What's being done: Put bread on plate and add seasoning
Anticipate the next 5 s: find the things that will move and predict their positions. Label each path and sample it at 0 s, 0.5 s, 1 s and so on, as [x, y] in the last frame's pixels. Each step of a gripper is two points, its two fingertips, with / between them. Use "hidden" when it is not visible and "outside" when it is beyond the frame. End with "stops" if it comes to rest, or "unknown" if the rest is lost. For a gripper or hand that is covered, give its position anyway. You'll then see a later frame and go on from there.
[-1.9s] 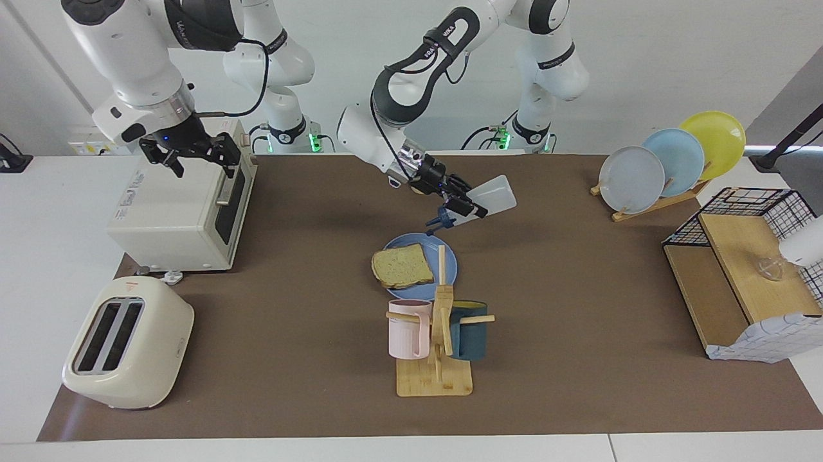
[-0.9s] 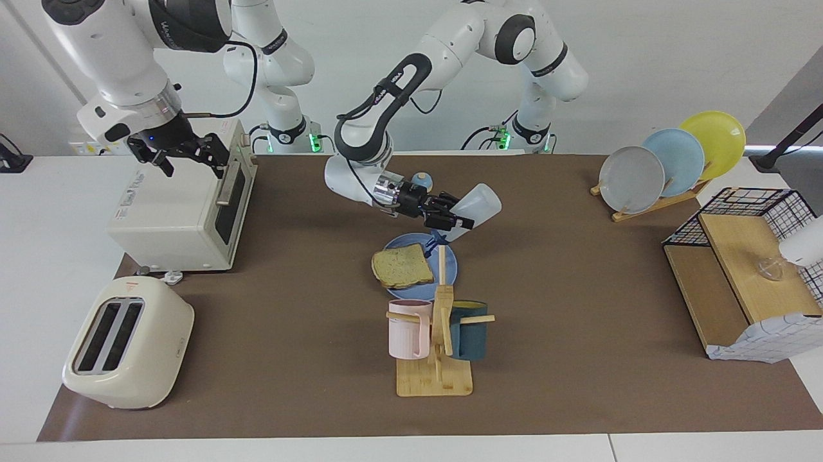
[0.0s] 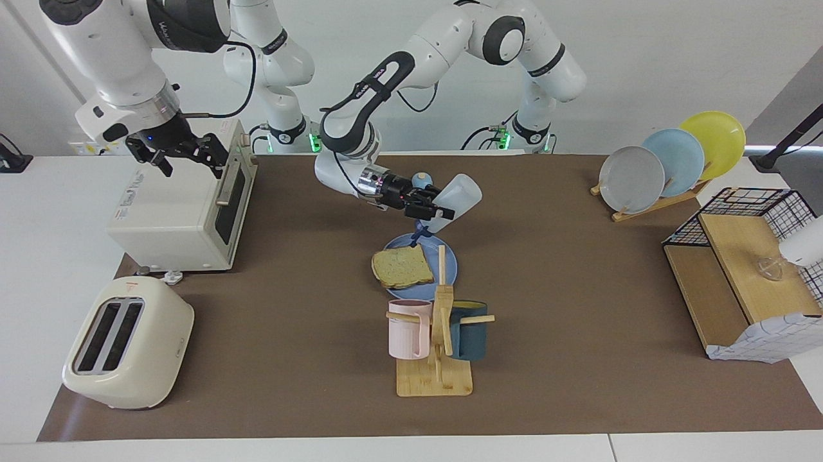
translucent seasoning bottle with blue cap: [450, 204] [475, 221] [497, 240] [449, 214] [477, 230] [501, 246] [472, 231] [462, 225] [479, 233] [496, 227] [515, 211]
robot's left gripper: [460, 211]/[456, 218] [490, 236]/[488, 243] [502, 246]/[501, 255] [454, 221]/[450, 228] [467, 227]/[464, 234] [516, 257]/[516, 266] [478, 242]/[475, 250] [461, 229]/[458, 236] [490, 243]/[490, 250] [502, 235]/[505, 242] [525, 215]/[532, 220]

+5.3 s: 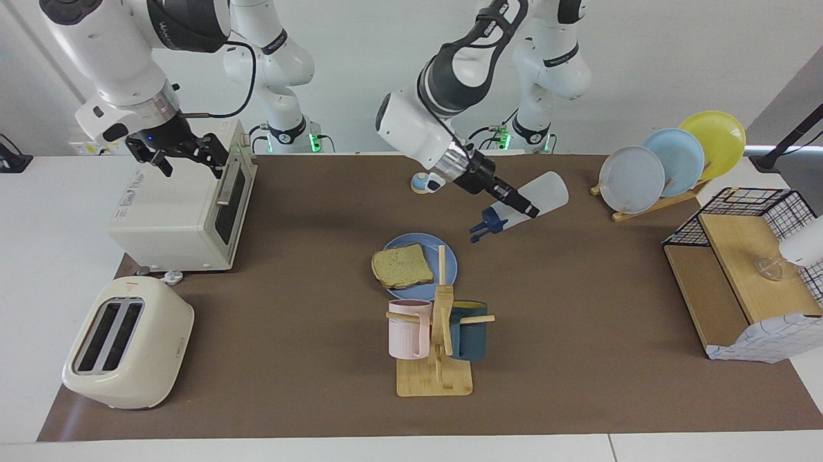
translucent seasoning bottle with blue cap: [527, 203] [568, 194] [586, 206] [601, 224] [599, 237] [585, 252] [561, 266] [547, 277] [539, 289] stops
robot's left gripper: [542, 201]/[552, 206] [562, 204]/[577, 209] [576, 223]/[596, 228] [587, 241]/[608, 246] [586, 254]/[607, 257] [577, 265]/[597, 268] [546, 282]/[563, 284] [538, 290]/[555, 292] [528, 305]/[545, 307] stops

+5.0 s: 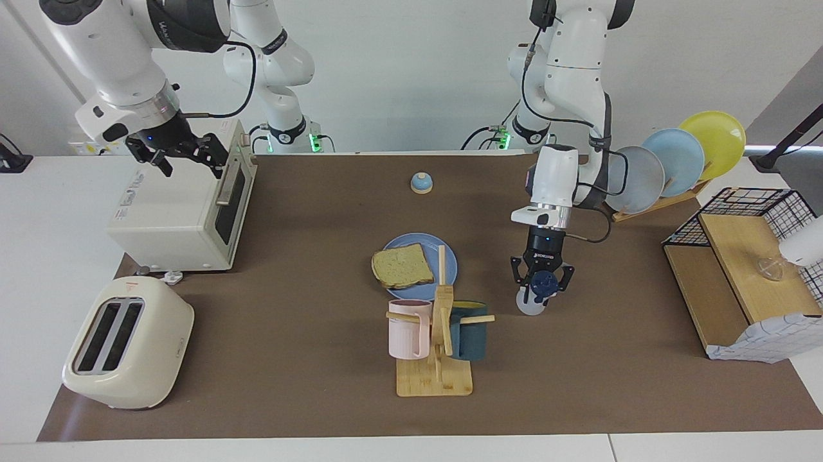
robot's left gripper: [526, 303]/[548, 307] [519, 296]/[558, 302] [526, 286]/[564, 292] [527, 264]/[565, 270] [496, 244]/[533, 253] [475, 238]/[512, 249] [484, 230]/[525, 240] [520, 224]/[563, 230] [577, 203]/[623, 207] [619, 172]/[665, 174] [626, 169]/[670, 170]

